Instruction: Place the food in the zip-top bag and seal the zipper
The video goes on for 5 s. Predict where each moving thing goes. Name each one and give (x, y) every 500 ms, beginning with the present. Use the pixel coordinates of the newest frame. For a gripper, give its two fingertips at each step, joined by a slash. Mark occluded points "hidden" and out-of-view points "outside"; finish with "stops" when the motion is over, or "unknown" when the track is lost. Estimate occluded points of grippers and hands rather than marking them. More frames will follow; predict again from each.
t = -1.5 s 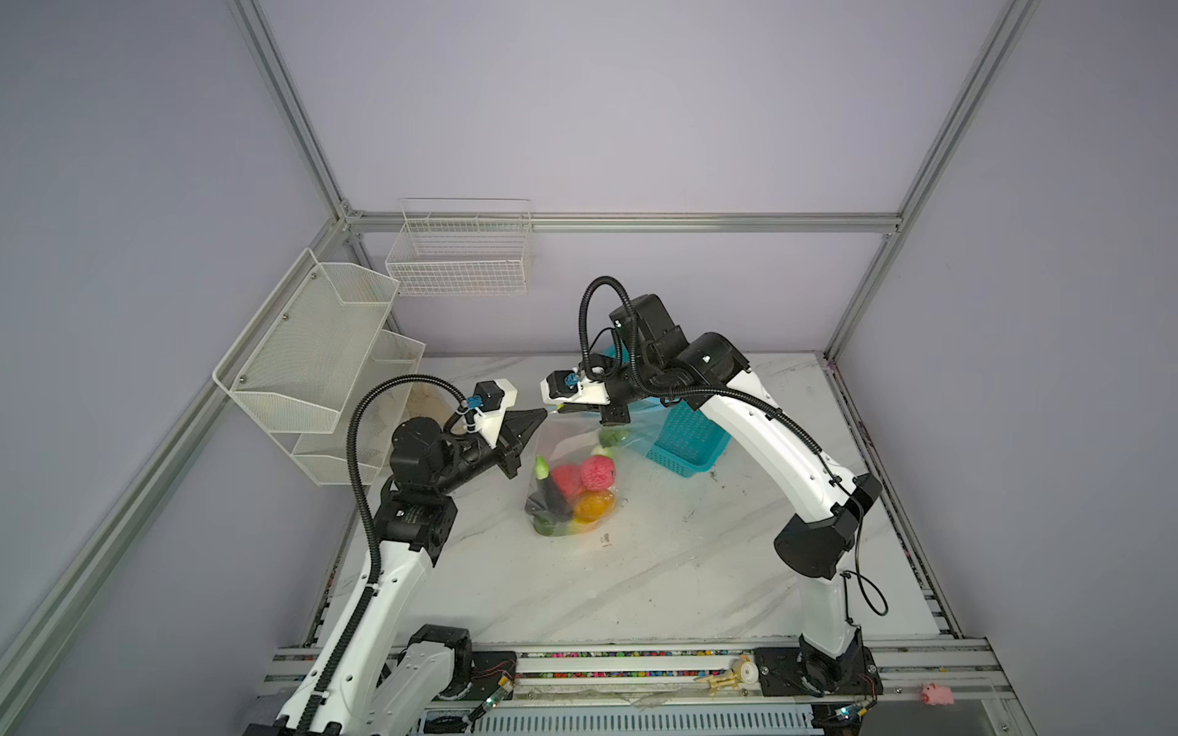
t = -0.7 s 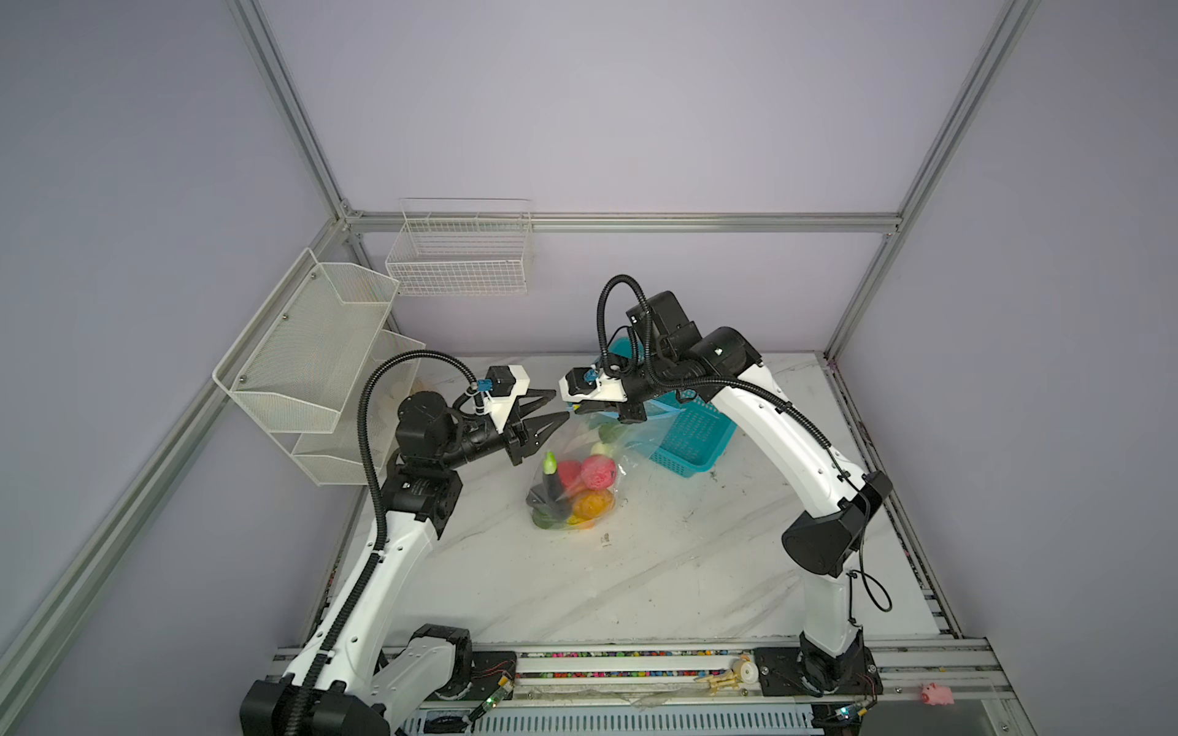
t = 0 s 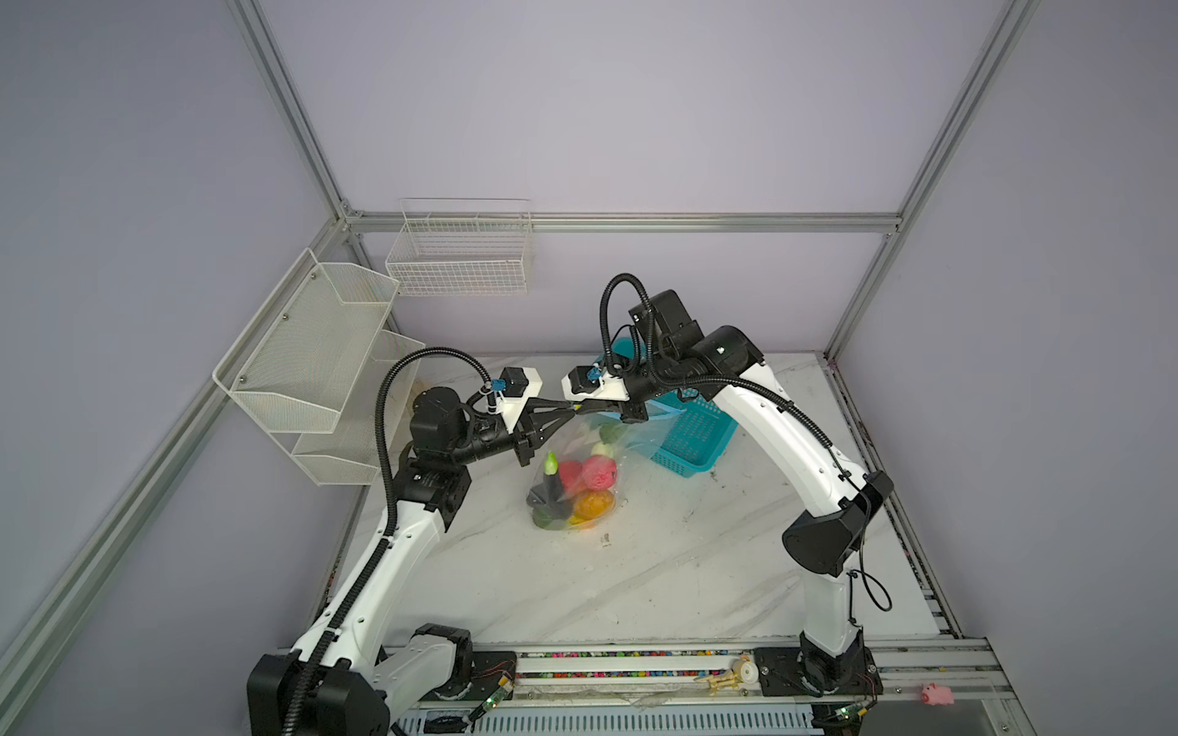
clear zip-top bag of toy food: (587, 467) (591, 462) (596, 457) (601, 454) (607, 453) (607, 453) (606, 452) (596, 451) (585, 450) (570, 446) (557, 442)
robot's left gripper: (570, 406)/(574, 412) (573, 407)/(574, 408) (561, 402)/(562, 402) (539, 393)/(540, 394) (563, 393)/(577, 412) (577, 391)/(583, 401) (584, 395)/(585, 396) (565, 397)/(566, 398) (536, 394)/(537, 395) (507, 394)/(508, 394) (490, 390)/(491, 391)
robot's right gripper: (578, 412)/(577, 406) (579, 412)/(578, 407) (578, 407)/(577, 402) (597, 396)/(597, 391) (594, 400)/(593, 395) (594, 401)/(593, 396) (594, 401)/(593, 396) (589, 402)/(588, 397) (592, 398)/(591, 393) (602, 400)/(601, 395) (619, 391)/(619, 386)

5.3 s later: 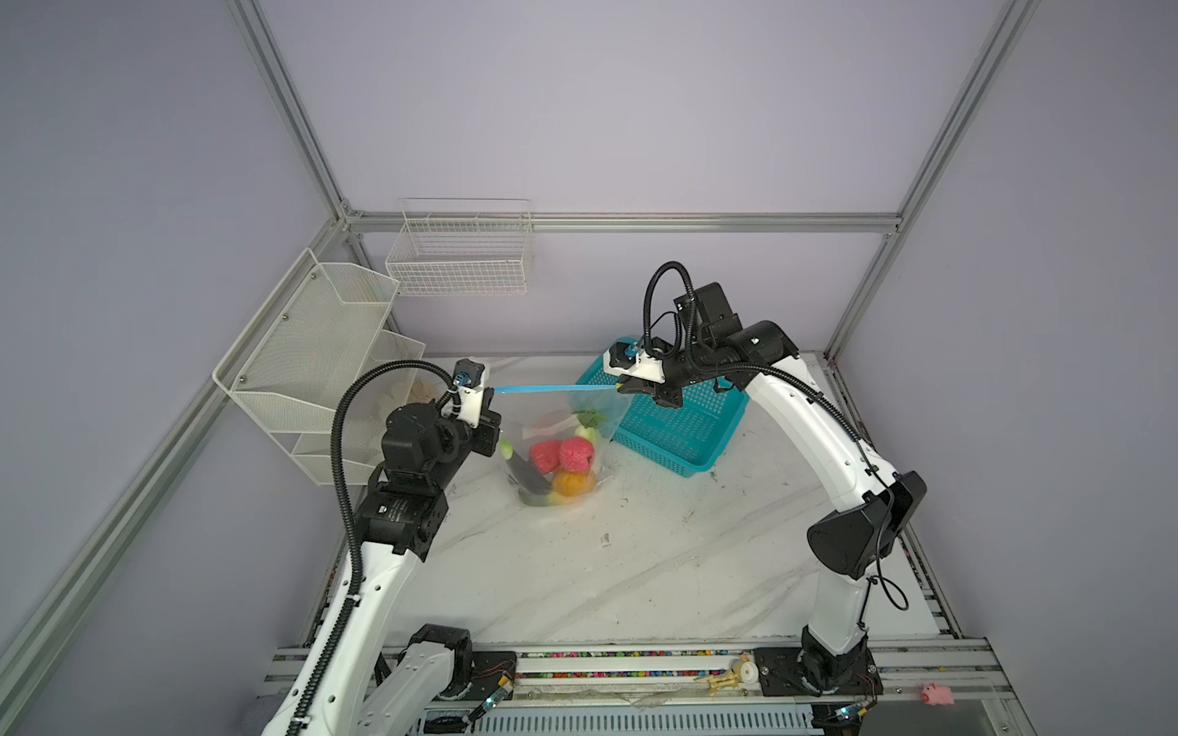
clear zip-top bag of toy food: (554, 443) (549, 450) (543, 457) (550, 486) (552, 505) (545, 495) (545, 490) (543, 489) (541, 489) stops
robot's left gripper: (488, 390)/(489, 390) (486, 390)/(487, 390) (479, 405)/(480, 405) (479, 453)/(480, 453) (471, 447)/(472, 447) (468, 446)/(469, 446) (453, 445)/(484, 439) (435, 426)/(480, 413) (469, 455)/(507, 435) (482, 476)/(514, 451) (477, 497)/(511, 469)
robot's right gripper: (622, 389)/(622, 385) (626, 387)/(626, 382) (617, 388)/(617, 383) (611, 440)/(611, 434) (571, 423)/(571, 419) (566, 404)/(566, 399) (564, 407)/(567, 389) (570, 405)/(577, 373) (567, 492)/(572, 457) (563, 503)/(571, 471) (563, 505)/(577, 478)

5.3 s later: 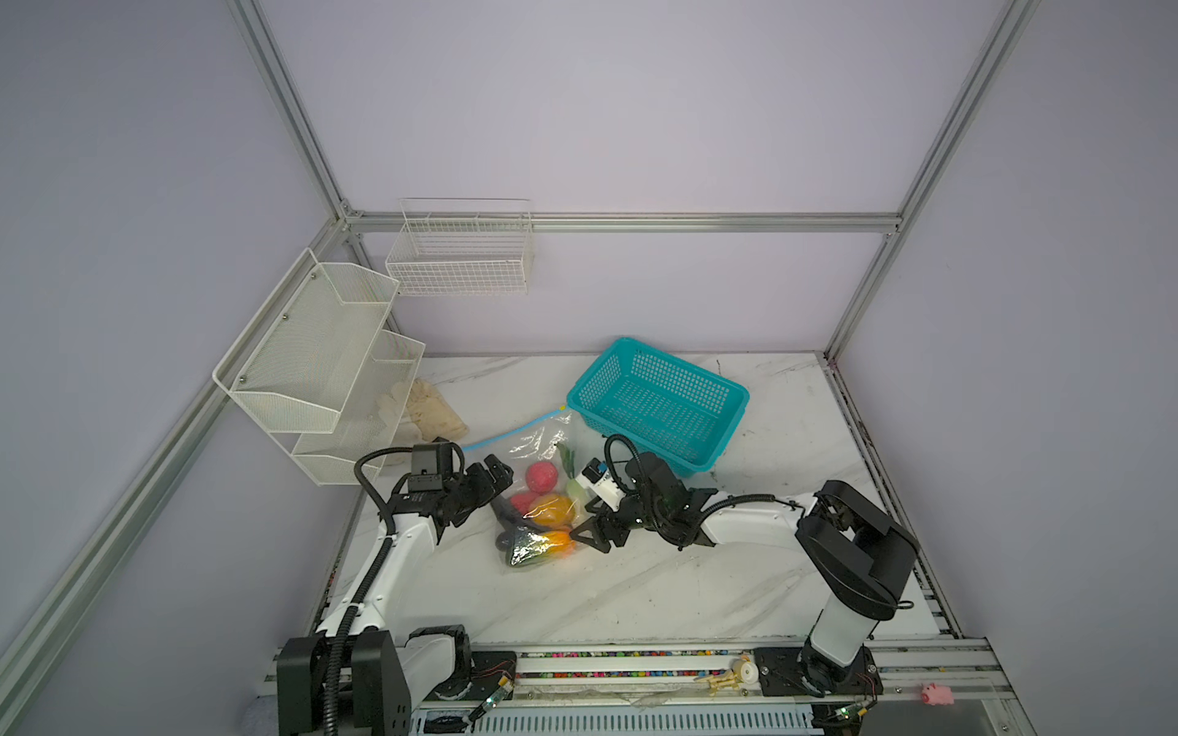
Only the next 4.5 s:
robot's left gripper: (477, 499)/(510, 471) (489, 501)/(521, 474) (473, 480)/(511, 460) (418, 450)/(466, 433) (419, 462)/(468, 453) (425, 454)/(473, 447) (432, 456)/(478, 449) (448, 459)/(492, 456) stops
robot's right gripper: (571, 537)/(586, 512) (566, 564)/(580, 539) (582, 502)/(608, 467) (711, 415)/(759, 412) (739, 421)/(786, 424) (750, 430)/(795, 436) (751, 425)/(795, 432) (751, 425)/(795, 432) (751, 423)/(795, 430) (746, 419)/(789, 423)

